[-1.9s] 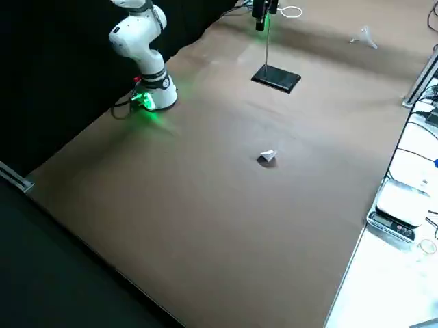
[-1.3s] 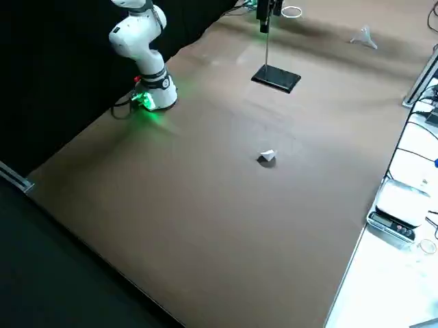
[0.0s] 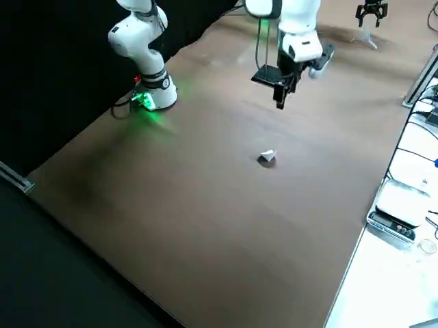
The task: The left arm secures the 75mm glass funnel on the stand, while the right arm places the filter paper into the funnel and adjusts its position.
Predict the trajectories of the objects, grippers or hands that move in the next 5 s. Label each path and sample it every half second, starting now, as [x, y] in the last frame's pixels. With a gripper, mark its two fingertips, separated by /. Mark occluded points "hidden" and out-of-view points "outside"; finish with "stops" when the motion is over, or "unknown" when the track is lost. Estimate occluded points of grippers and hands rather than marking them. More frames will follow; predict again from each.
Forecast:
white folded filter paper: [268, 155] [268, 155] [268, 155] [268, 155] [268, 155] [269, 155] [269, 153] [270, 145] [271, 137] [273, 121] [276, 92]
clear glass funnel: [364, 38] [365, 38] [367, 35] [371, 27] [374, 18] [373, 9] [368, 1] [364, 1] [361, 1] [358, 1] hidden
robot's left gripper: [377, 25]/[361, 26] [374, 27]/[364, 27] [372, 27]/[368, 27] [374, 25]/[373, 25] [380, 13]/[379, 13] outside outside outside outside outside outside
robot's right gripper: [280, 109]/[290, 94] [271, 130]/[280, 116] [267, 148]/[275, 134] [269, 155]/[275, 143] [270, 161]/[274, 150] [270, 161]/[273, 153] [270, 160]/[272, 155] [270, 158]/[270, 157] [269, 150]/[269, 150] [270, 128]/[270, 128] [276, 95]/[276, 95]

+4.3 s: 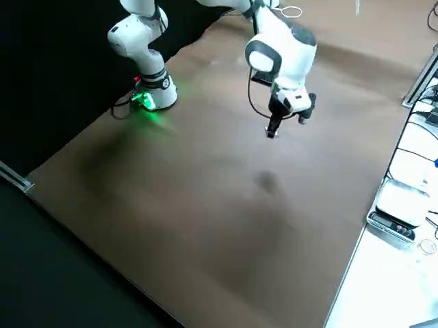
white folded filter paper: [272, 132] [275, 101] [278, 81] [280, 68] [282, 57] [283, 45] [281, 45] stops
robot's right gripper: [271, 136]/[271, 136] [274, 107]/[274, 107] [277, 84]/[277, 84] [280, 75]/[280, 75] [282, 60]/[282, 60] [281, 49]/[281, 49] [280, 52]/[280, 51] [277, 51]/[277, 51] stops

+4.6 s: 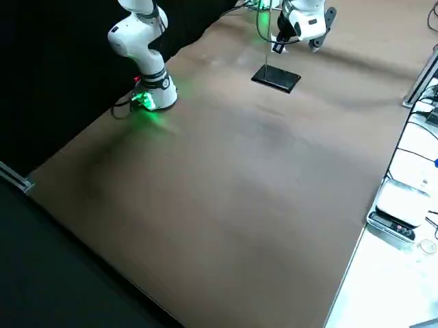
white folded filter paper: [277, 45] [279, 43] [280, 41] [284, 32] [287, 22] [291, 12] [293, 11] stops
robot's left gripper: outside outside outside [294, 1]/[297, 0] outside outside outside outside outside outside outside
robot's right gripper: [277, 50]/[277, 50] [276, 51]/[277, 50] [278, 46]/[279, 46] [282, 35]/[282, 35] [285, 25]/[285, 25] [286, 13]/[286, 13] [291, 2]/[291, 2] outside [297, 5]/[297, 5] [297, 7]/[297, 7] [297, 13]/[297, 8]

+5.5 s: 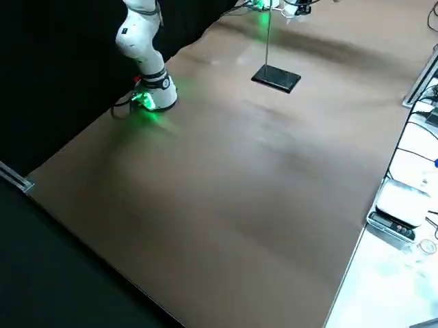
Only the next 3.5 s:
robot's right gripper: [297, 15]/[297, 6] [297, 12]/[297, 3] [297, 9]/outside [294, 41]/[296, 32] [283, 59]/[286, 51] [277, 49]/[281, 43] [268, 46]/[276, 35] [271, 46]/[282, 30]

